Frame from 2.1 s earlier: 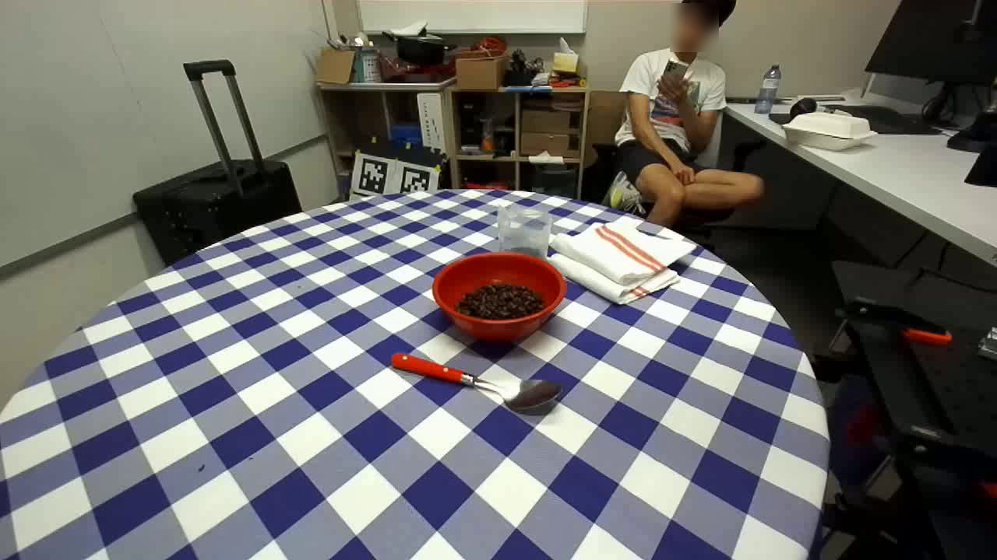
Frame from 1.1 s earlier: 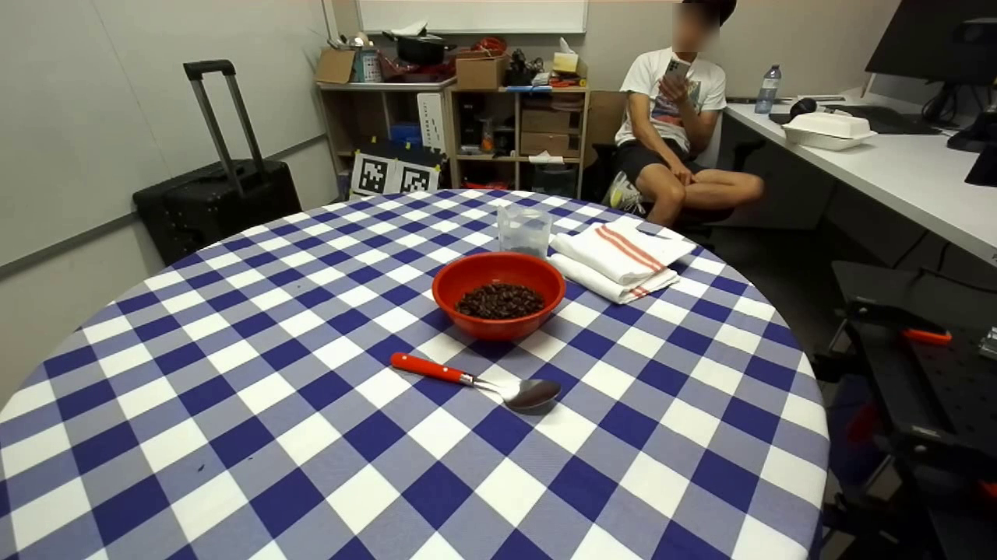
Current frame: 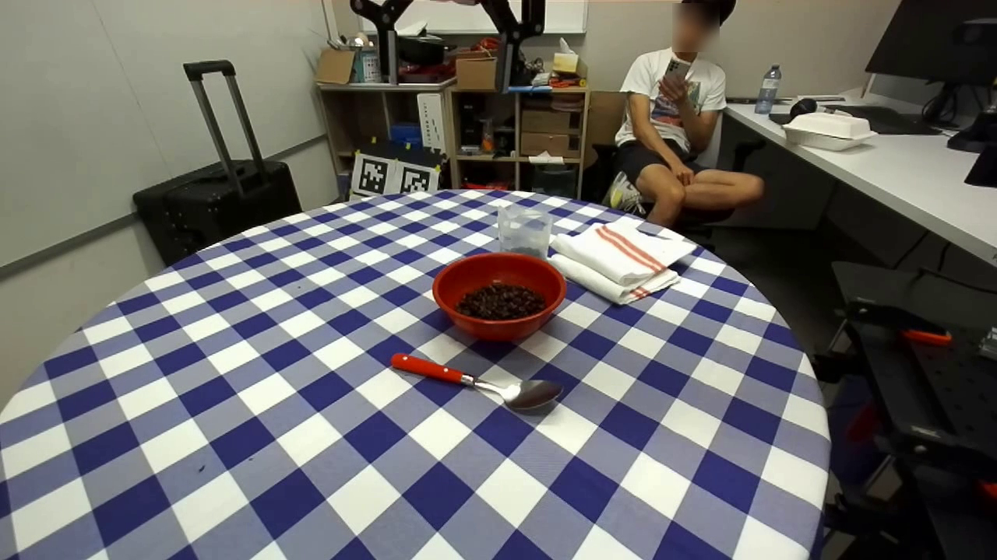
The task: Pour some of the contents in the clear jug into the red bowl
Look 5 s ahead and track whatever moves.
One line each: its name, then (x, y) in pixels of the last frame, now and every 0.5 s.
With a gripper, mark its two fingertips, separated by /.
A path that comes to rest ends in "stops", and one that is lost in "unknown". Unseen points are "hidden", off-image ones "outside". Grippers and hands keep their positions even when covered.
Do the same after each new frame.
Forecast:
clear plastic jug: (523, 235) (523, 235) (523, 235) (523, 235) (523, 235) (523, 235) (523, 235) (523, 235) (519, 236) (506, 217) (497, 193)
gripper: (496, 90)/(397, 83) (493, 84)/(390, 75) (498, 84)/(402, 80) (525, 119)/(453, 128) (557, 173)/(498, 184) (553, 206)/(499, 218) (533, 194)/(481, 205) (525, 204)/(483, 213) (511, 211)/(496, 214) (496, 194)/(482, 197) (491, 153)/(474, 156)

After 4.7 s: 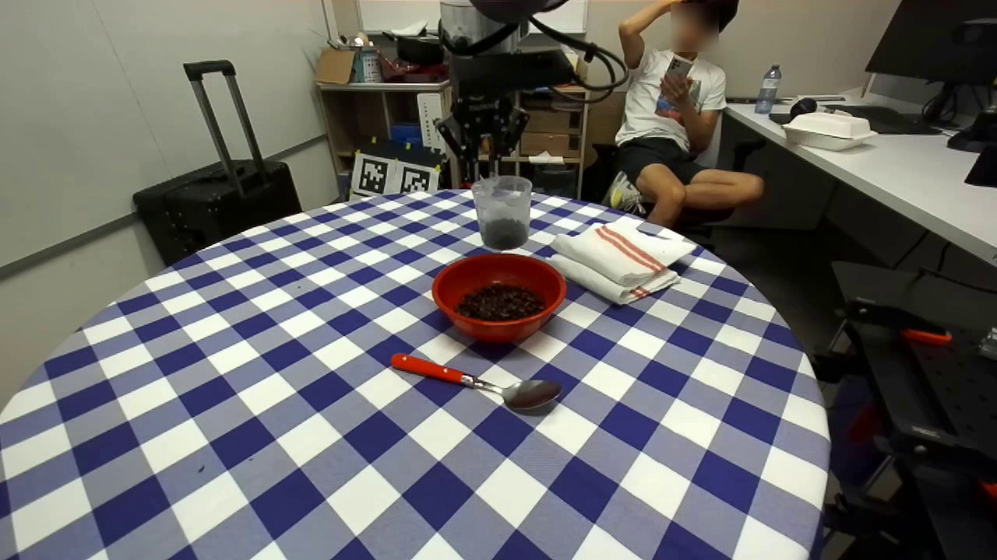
clear plastic jug: (502, 210) (494, 185) (507, 180) (539, 187) (549, 187) (542, 180) (533, 168) (525, 154) (515, 140) (501, 128) (500, 126)
gripper: (493, 180)/(478, 182) (490, 143)/(472, 146) (507, 130)/(488, 135) (535, 133)/(516, 140) (551, 129)/(533, 138) (537, 121)/(520, 130) (514, 103)/(498, 111) (493, 77)/(477, 87) (488, 57)/(473, 68) (464, 35)/(449, 48) (455, 24)/(441, 39)

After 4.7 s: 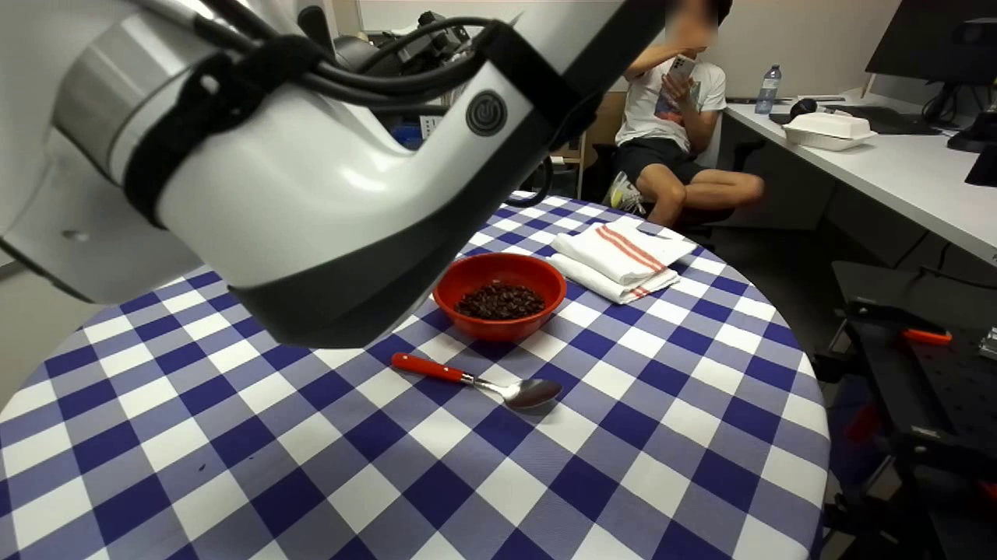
clear plastic jug: (497, 124) (501, 126) (505, 128) (512, 142) (518, 150) (521, 160) (514, 167) (505, 173) (495, 176) (473, 177) (449, 174)
gripper: (460, 30)/(445, 44) (455, 25)/(441, 41) (458, 46)/(446, 61) (468, 84)/(456, 98) (472, 97)/(461, 110) (478, 102)/(467, 115) (498, 111)/(487, 125) (487, 118)/(474, 131) (488, 115)/(473, 126) (500, 140)/(486, 146) (479, 139)/(467, 139)

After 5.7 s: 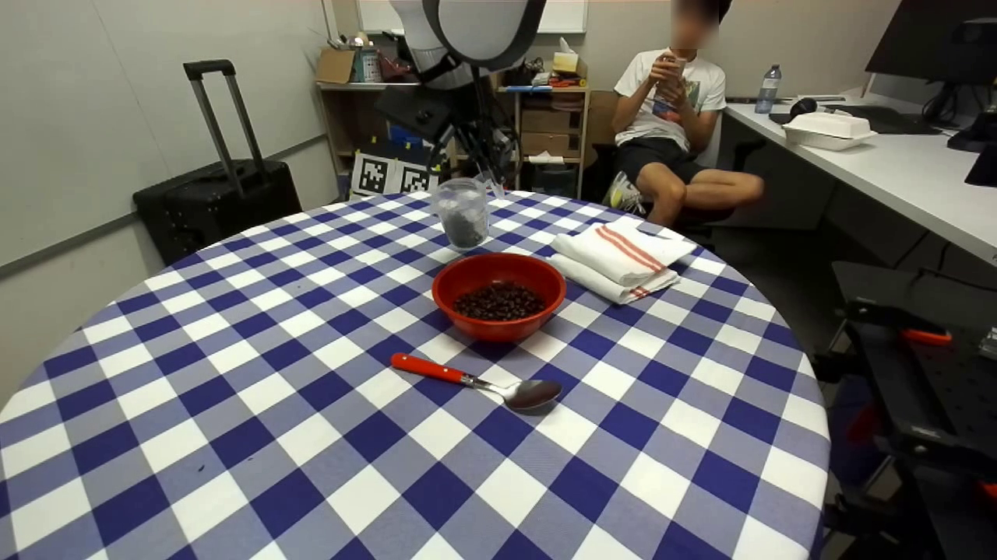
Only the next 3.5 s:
clear plastic jug: (463, 210) (482, 225) (488, 232) stops
gripper: (499, 181)/(489, 175) (523, 206)/(512, 201) (539, 211)/(509, 195) (534, 164)/(488, 142) (525, 86)/(453, 62) (481, 76)/(372, 40) (496, 107)/(371, 78) (653, 81)/(579, 94)

